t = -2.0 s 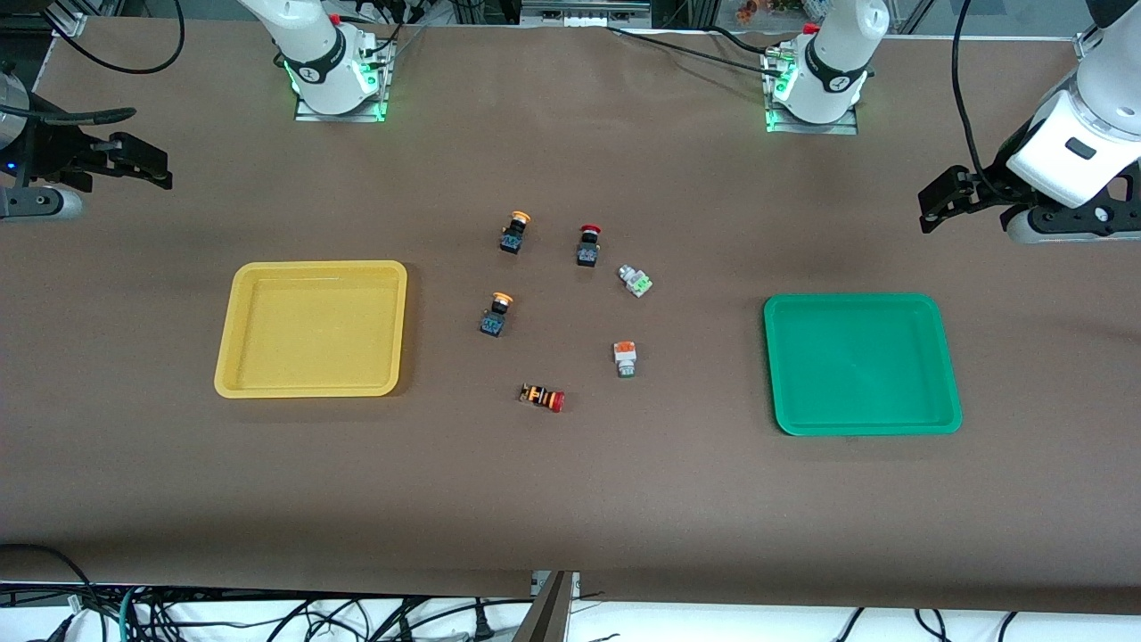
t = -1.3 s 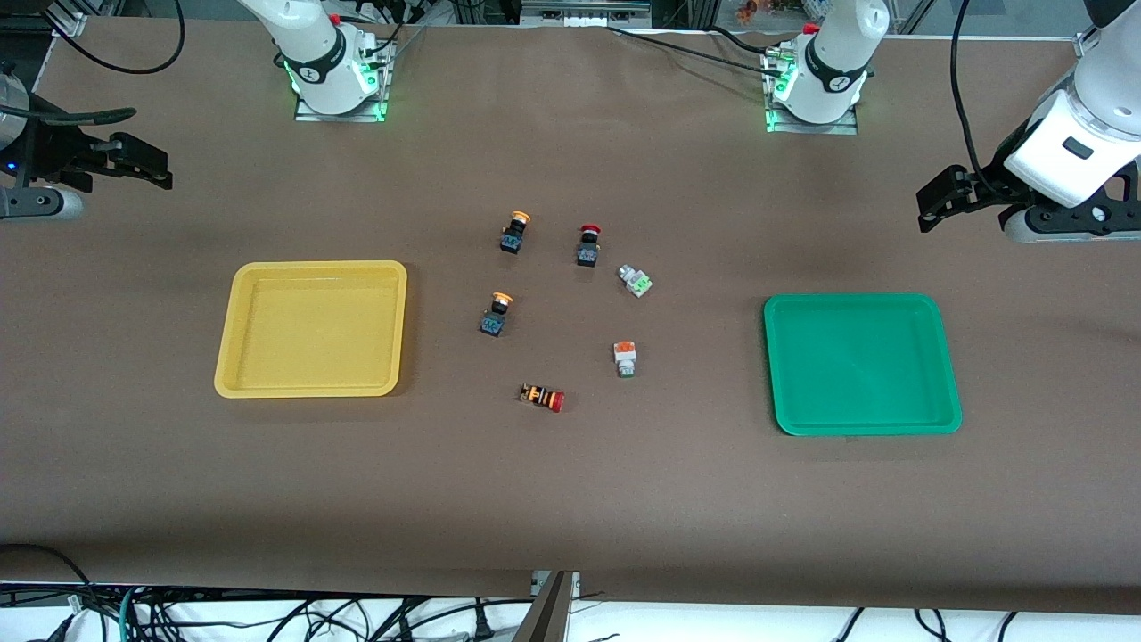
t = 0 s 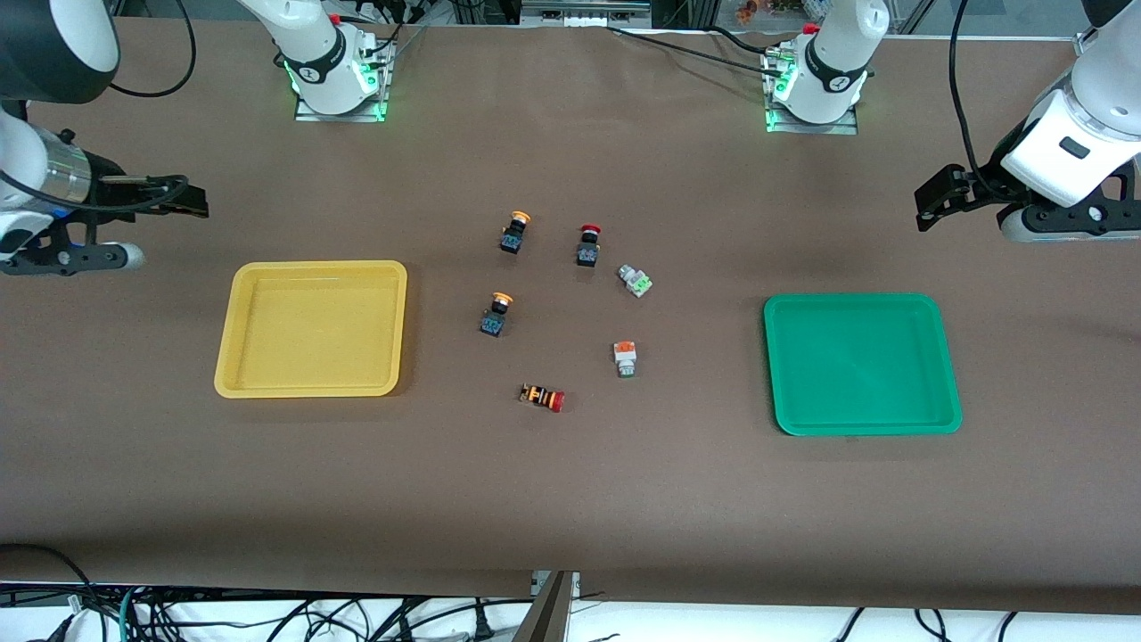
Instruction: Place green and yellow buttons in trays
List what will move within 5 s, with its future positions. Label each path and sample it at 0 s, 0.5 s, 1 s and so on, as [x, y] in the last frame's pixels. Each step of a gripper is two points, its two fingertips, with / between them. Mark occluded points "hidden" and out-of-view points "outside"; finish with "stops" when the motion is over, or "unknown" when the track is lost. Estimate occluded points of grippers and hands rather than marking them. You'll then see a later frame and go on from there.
yellow-capped push button: [513, 232] [513, 232] [513, 232] [513, 232] hidden hidden hidden hidden [330, 301] [280, 318] [275, 328]
robot's left gripper: [920, 225]/[994, 223] [920, 224]/[993, 222] [915, 231]/[987, 229] [916, 231]/[988, 229] [916, 231]/[988, 229] [916, 231]/[988, 229] [902, 230]/[972, 228] [795, 279]/[855, 278] [692, 311]/[742, 297] [628, 316]/[669, 294] [616, 301]/[652, 276]
robot's right gripper: [139, 216]/[205, 212] [248, 217]/[312, 220] [382, 238]/[436, 249] [462, 229]/[507, 245] [495, 225]/[537, 237] [488, 234]/[531, 241] [499, 242]/[524, 246] [473, 266]/[492, 270] [332, 315]/[355, 316] [267, 328]/[288, 328] [265, 338]/[286, 337]

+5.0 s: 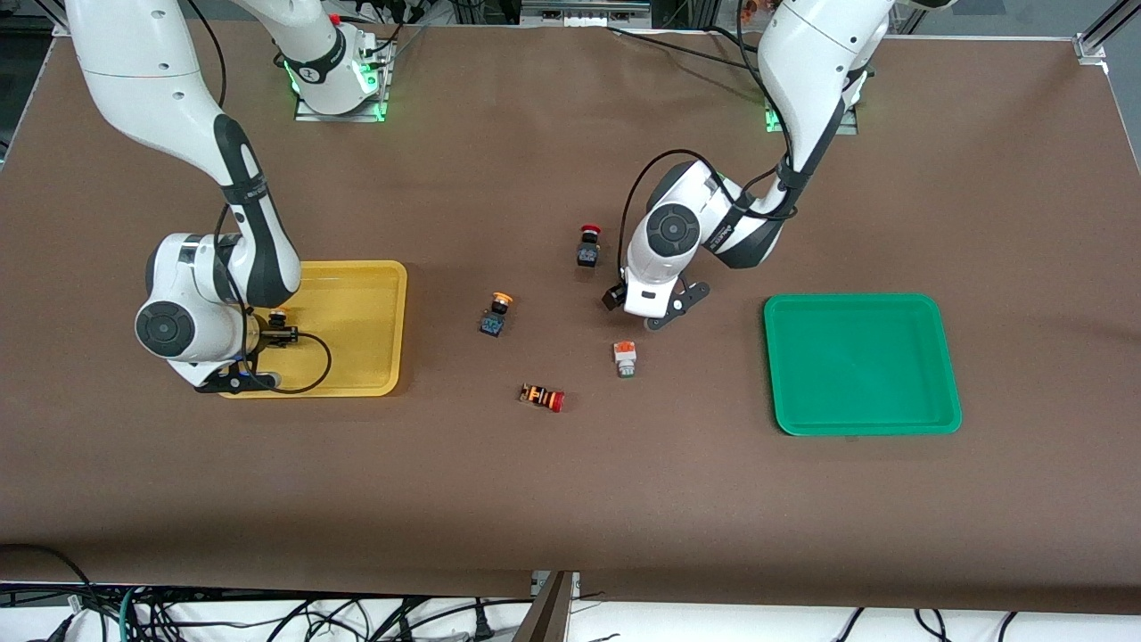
yellow-capped push button: [496, 314] [496, 314] [496, 314] [496, 314] [496, 314] [496, 314] [443, 318] [381, 322] [352, 322] stops
robot's left gripper: [616, 301]/[652, 276] [624, 294]/[648, 276] [640, 289]/[656, 278] [758, 337]/[780, 332] [828, 359]/[851, 359] [824, 360]/[848, 363] [785, 364]/[837, 375] [670, 335]/[717, 358] [607, 346]/[653, 358] [608, 360]/[644, 363] [630, 354]/[650, 355]
robot's right gripper: [265, 338]/[286, 337] [270, 334]/[319, 329] [364, 322]/[415, 323] [450, 316]/[495, 329] [472, 321]/[515, 335] [482, 326]/[504, 334] [464, 333]/[484, 336] [352, 345]/[373, 344] [345, 335]/[365, 333] [326, 340]/[365, 336] [291, 329]/[345, 324]

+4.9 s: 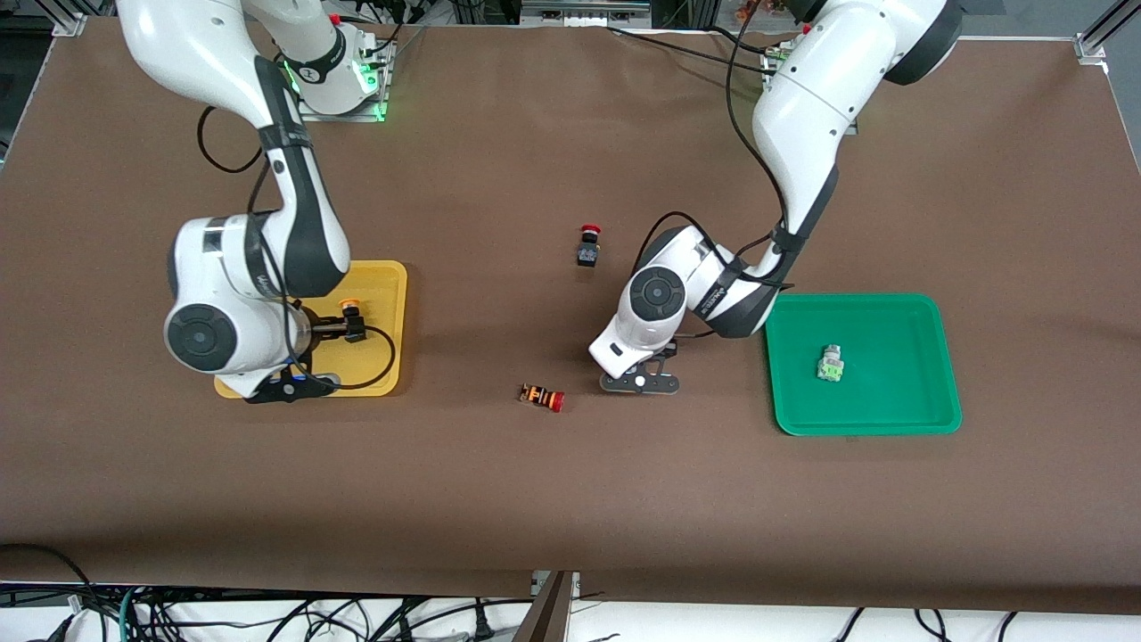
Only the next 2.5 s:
robot's left gripper: [621, 356]/[641, 357] [751, 375]/[774, 379] [867, 377]/[891, 384] [868, 379]/[914, 395] [905, 325]/[975, 347] [950, 246]/[1027, 254]
robot's right gripper: [297, 332]/[351, 327] [225, 292]/[286, 285] [165, 201]/[235, 192] [114, 173]/[191, 168] stops

